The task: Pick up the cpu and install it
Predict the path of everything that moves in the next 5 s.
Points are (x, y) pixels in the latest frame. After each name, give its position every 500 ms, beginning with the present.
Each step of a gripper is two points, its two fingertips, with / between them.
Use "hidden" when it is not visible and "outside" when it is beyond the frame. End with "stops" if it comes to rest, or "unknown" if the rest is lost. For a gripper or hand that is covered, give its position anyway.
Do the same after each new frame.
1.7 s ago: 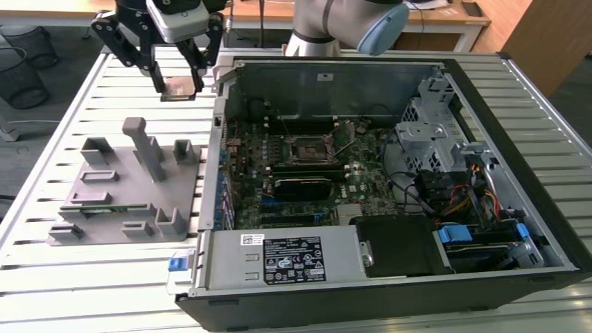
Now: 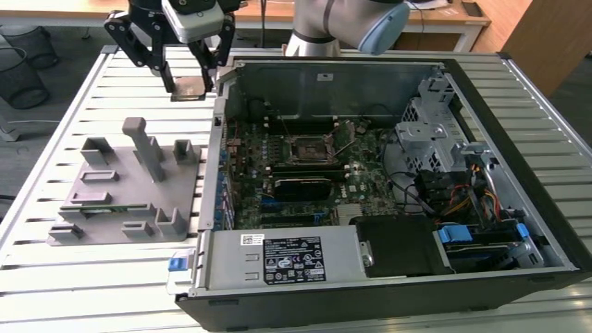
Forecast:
silver square CPU: (188, 88) (191, 88) (194, 88) (198, 88) (201, 88) (204, 88) (207, 88) (211, 88) (216, 88) (221, 88) (225, 88)
gripper: (209, 93)/(177, 93) (212, 93)/(180, 93) (215, 93)/(183, 93) (218, 93)/(186, 93) (221, 93)/(189, 93) (224, 93)/(192, 93) (227, 93)/(195, 93) (231, 93)/(199, 93) (236, 93)/(205, 93) (240, 93)/(208, 93) (244, 93)/(212, 93)

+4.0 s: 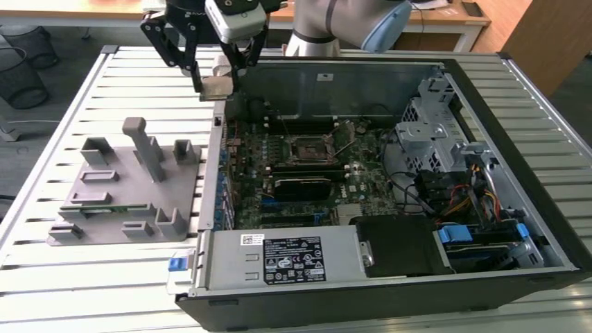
silver square CPU: (216, 88) (221, 88) (225, 88) (228, 88) (233, 88) (237, 88) (242, 87) (247, 87) (252, 86) (256, 85) (259, 84)
gripper: (236, 93)/(205, 93) (240, 93)/(208, 93) (244, 93)/(212, 93) (248, 93)/(216, 93) (252, 93)/(220, 93) (257, 93)/(225, 93) (261, 93)/(230, 93) (266, 92)/(234, 93) (270, 91)/(239, 92) (273, 90)/(242, 90) (276, 88)/(246, 88)

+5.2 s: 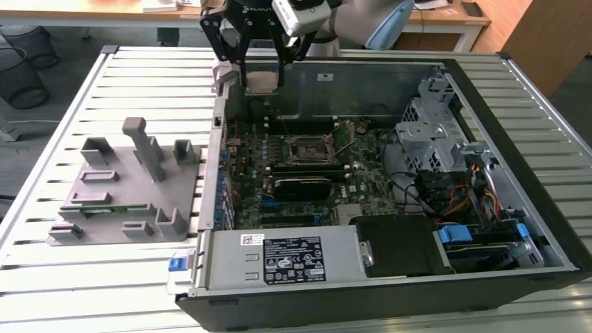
silver square CPU: (262, 83) (265, 82) (269, 80) (274, 79) (283, 79) (293, 79) (302, 79) (309, 79) (314, 79) stops
gripper: (278, 87)/(248, 88) (282, 85)/(252, 85) (285, 84)/(255, 84) (289, 84)/(259, 84) (299, 84)/(270, 84) (309, 83)/(280, 84) (317, 83)/(288, 84) (324, 83)/(295, 83) (329, 83)/(301, 83) stops

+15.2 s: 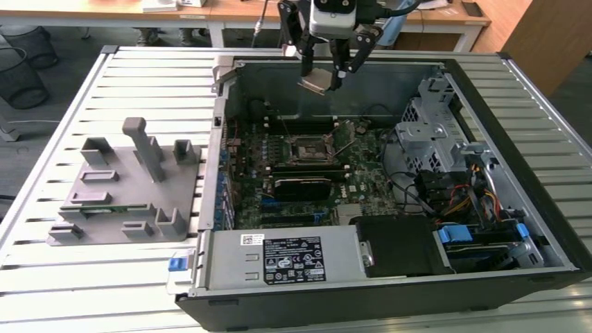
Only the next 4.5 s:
gripper: (333, 91)/(308, 80) (333, 92)/(309, 80) (332, 94)/(311, 80) (332, 95)/(312, 80) (331, 96)/(313, 81) (330, 98)/(314, 81) (329, 99)/(315, 82) (328, 101)/(316, 83) stops

